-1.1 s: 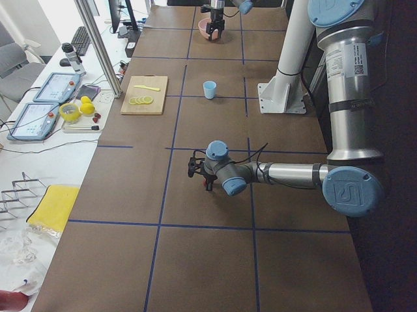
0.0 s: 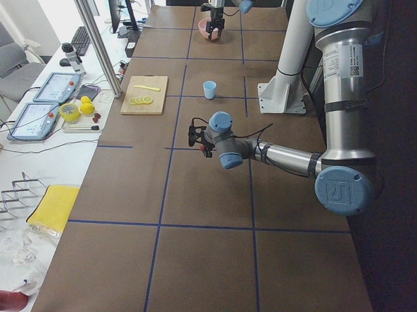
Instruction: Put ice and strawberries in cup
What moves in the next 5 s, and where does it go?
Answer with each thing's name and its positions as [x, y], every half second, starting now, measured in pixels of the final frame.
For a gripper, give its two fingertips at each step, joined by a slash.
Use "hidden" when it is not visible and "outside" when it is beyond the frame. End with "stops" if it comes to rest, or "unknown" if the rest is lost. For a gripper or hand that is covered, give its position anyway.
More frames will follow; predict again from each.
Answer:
robot's left gripper: [205, 151]/[205, 145] [207, 108]/[206, 103] [213, 84]/[212, 79] [212, 82]/[212, 78] [213, 85]/[211, 76] [210, 97]/[209, 87] [205, 131]/[207, 120] [197, 168]/[203, 155] [205, 210]/[210, 194] [224, 230]/[225, 206] [212, 224]/[213, 201]
robot's right gripper: [211, 41]/[220, 38] [210, 39]/[219, 36] [210, 38]/[219, 35] [210, 38]/[219, 35] [210, 38]/[219, 35] [210, 29]/[217, 26] [208, 15]/[212, 11] [210, 7]/[212, 2] [214, 4]/outside stops

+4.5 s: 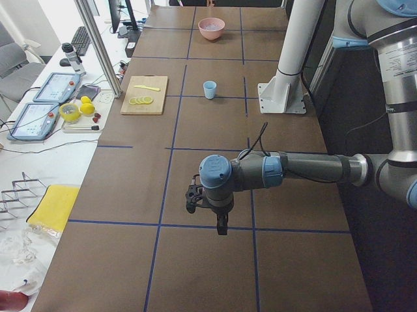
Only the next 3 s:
robot's left gripper: [224, 230]/[225, 206] [213, 225]/[214, 201] [199, 219]/[200, 196] [205, 223]/[205, 199] [204, 231]/[204, 207] stops

